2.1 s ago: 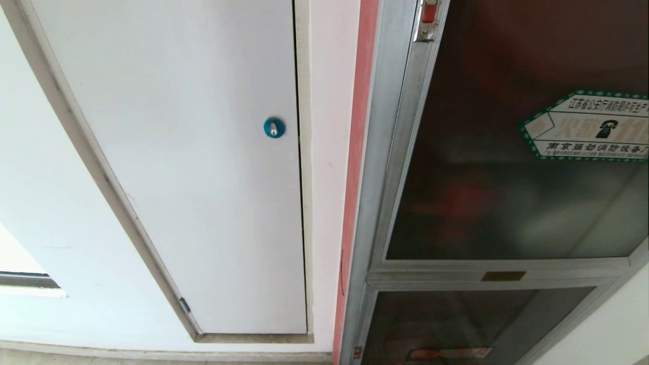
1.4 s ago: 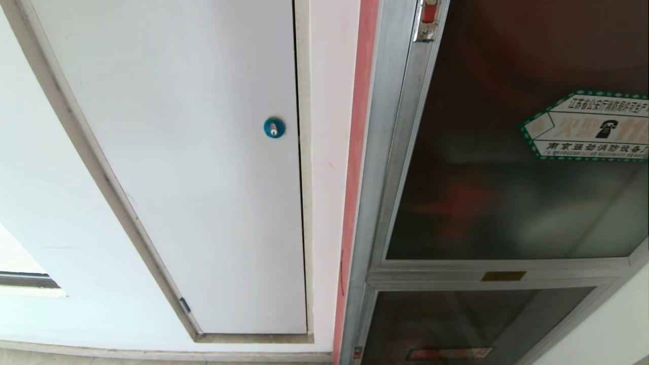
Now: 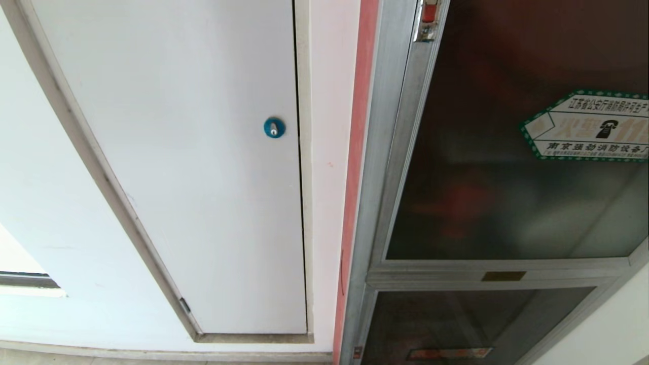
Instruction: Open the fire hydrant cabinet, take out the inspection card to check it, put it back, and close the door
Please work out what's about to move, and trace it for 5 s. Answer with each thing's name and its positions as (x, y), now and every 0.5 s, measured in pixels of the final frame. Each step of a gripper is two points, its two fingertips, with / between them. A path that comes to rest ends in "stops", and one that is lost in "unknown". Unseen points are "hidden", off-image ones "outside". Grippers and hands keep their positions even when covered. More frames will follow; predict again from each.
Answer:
right gripper: outside outside outside (512, 0)/(512, 0) (474, 4)/(474, 1) (443, 15)/(443, 8) (434, 11)/(434, 4) (430, 18)/(431, 10) (426, 16)/(427, 8) stops

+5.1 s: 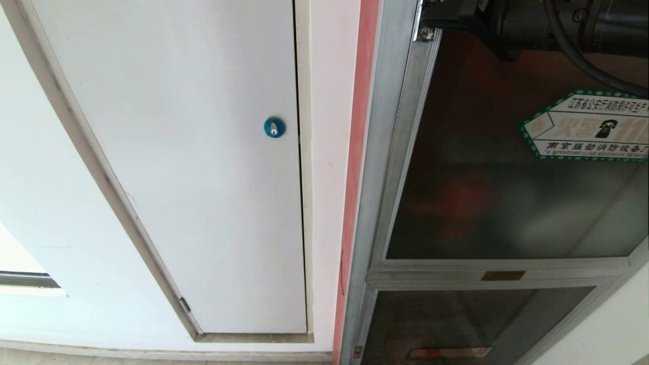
right gripper: (422, 19)/(423, 11) (432, 18)/(433, 11) (454, 15)/(455, 8) (477, 11)/(478, 4) (485, 6)/(488, 1) (469, 14)/(488, 7) (458, 31)/(491, 25) (451, 38)/(489, 33) (434, 29)/(489, 24) (416, 10)/(498, 7) (413, 0)/(489, 0)

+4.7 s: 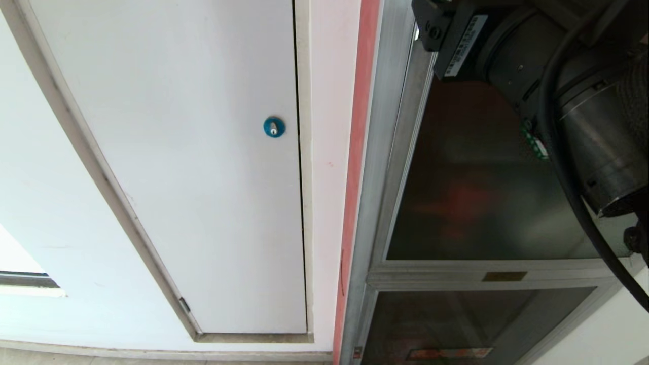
right gripper: (416, 0)/(497, 0) (411, 0)/(482, 0) (411, 0)/(471, 0) (412, 0)/(465, 0) (422, 0)/(444, 0) (423, 0)/(442, 0) (423, 0)/(440, 0) (424, 0)/(439, 0) (432, 0)/(445, 0) (440, 0)/(454, 0) (448, 0)/(464, 0)

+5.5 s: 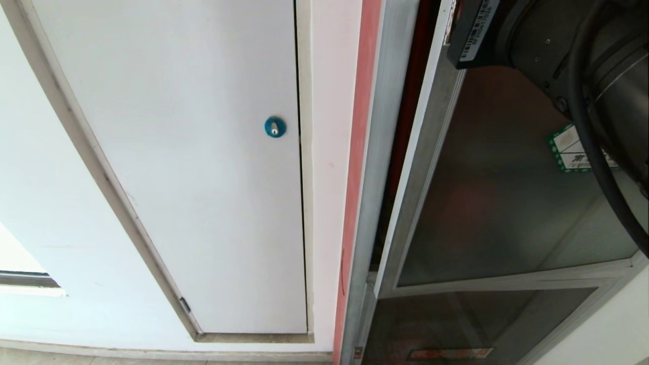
right gripper: (456, 0)/(473, 0) (449, 7)/(499, 2) (443, 13)/(522, 4) outside outside outside outside outside outside outside outside

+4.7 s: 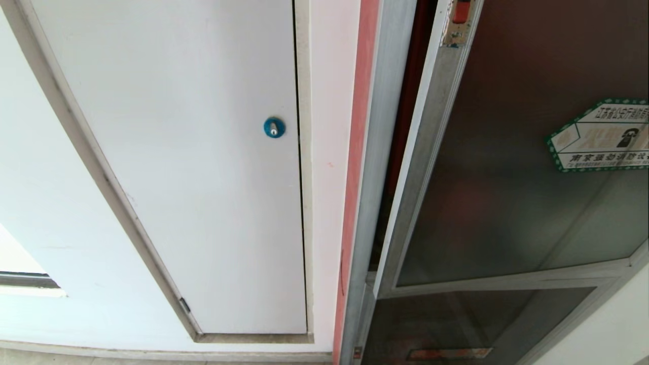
left gripper: outside outside outside (88, 308)/(84, 301) (170, 274)/(166, 268) (291, 223)/(289, 218) (343, 204)/(341, 201) (372, 204)/(370, 202) (387, 203)/(385, 200) (395, 202)/(392, 200) (403, 208)/(400, 206)

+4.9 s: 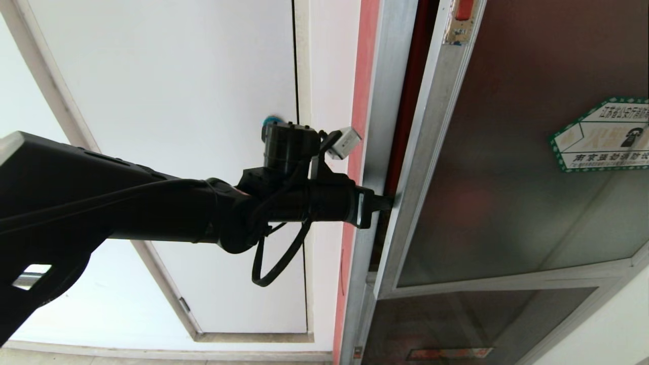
glass-panelled fire hydrant cabinet door: (529, 143) (537, 152) (545, 161) (563, 200) (582, 244) (601, 282) (613, 299) (622, 309) stops
left gripper: (400, 204)/(396, 202) (414, 220)/(411, 217) (428, 237)/(425, 233) (459, 265)/(456, 261) (492, 295)/(489, 291) (525, 325)/(521, 321) (553, 354)/(549, 352) (573, 364)/(569, 364) outside outside (495, 334)/(491, 328)

